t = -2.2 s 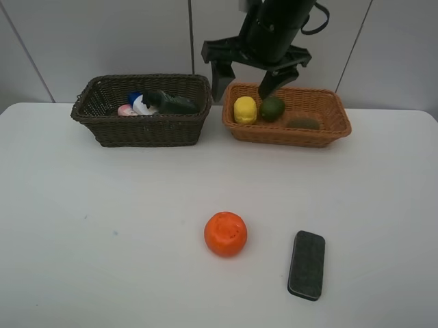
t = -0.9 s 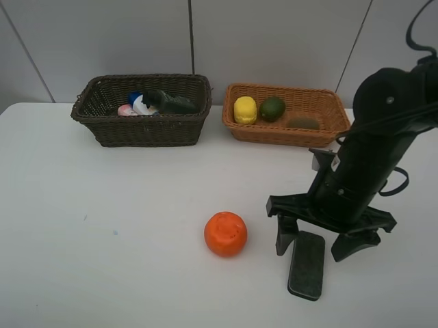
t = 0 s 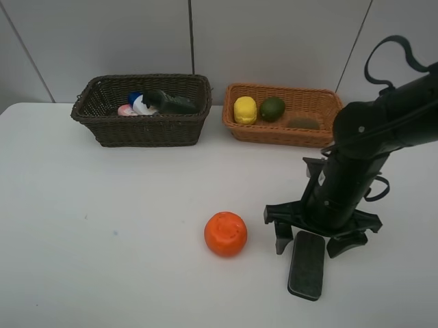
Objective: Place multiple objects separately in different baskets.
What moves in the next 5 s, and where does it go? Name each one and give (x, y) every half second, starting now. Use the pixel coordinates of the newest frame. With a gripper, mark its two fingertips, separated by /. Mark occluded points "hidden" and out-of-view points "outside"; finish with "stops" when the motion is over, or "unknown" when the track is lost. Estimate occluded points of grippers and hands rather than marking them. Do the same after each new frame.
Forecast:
black rectangular eraser: (307, 265) (306, 263) (300, 204) (291, 144) (232, 42) (201, 62) (187, 100) (178, 109) stops
black robot gripper: (279, 254)/(331, 258) (281, 259)/(330, 264) (280, 198)/(321, 204) (276, 136)/(308, 143) (215, 51)/(236, 56) (186, 68)/(206, 76) (190, 87)/(218, 93) (207, 118)/(245, 114) (214, 184)/(259, 169) (207, 238)/(256, 214) (208, 248)/(254, 224)

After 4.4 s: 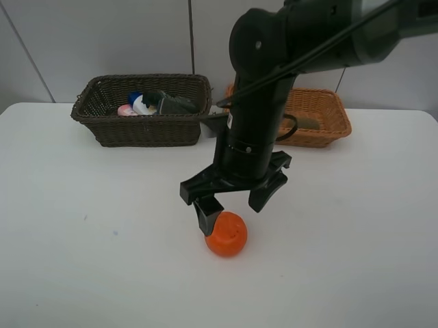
orange fruit: (226, 234) (226, 234) (227, 234) (242, 199) (266, 140) (289, 102) (307, 104) (315, 113) stops
black robot gripper: (207, 236)/(256, 212) (208, 246)/(254, 222) (209, 256)/(253, 232) (223, 219)/(265, 200) (247, 152)/(288, 140) (270, 106)/(308, 101) (294, 96)/(334, 97) (343, 72)/(391, 77) outside outside outside

